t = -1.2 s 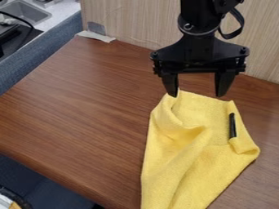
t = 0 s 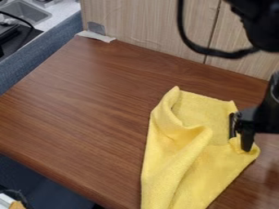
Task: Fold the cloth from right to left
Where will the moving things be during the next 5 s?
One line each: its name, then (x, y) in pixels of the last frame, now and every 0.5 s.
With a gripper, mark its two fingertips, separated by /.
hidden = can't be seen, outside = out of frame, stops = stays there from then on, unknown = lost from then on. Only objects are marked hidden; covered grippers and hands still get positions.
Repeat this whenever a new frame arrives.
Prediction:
yellow cloth: (192, 150) (191, 150) (193, 149) (198, 146) (190, 148) (179, 151) (172, 153) (175, 153) (179, 153) stops
black marker: (232, 127) (231, 127) (230, 123) (229, 112) (211, 132) (189, 160) (175, 177) (179, 176) (183, 175) stops
black robot gripper: (246, 151)/(277, 151) (244, 159)/(263, 160) (244, 156)/(255, 157) (247, 135)/(256, 136) (212, 137)/(220, 138) (167, 146)/(174, 146) (139, 154)/(146, 154) (134, 151)/(156, 149) (128, 136)/(167, 132) (127, 121)/(169, 117) (127, 111)/(171, 107)

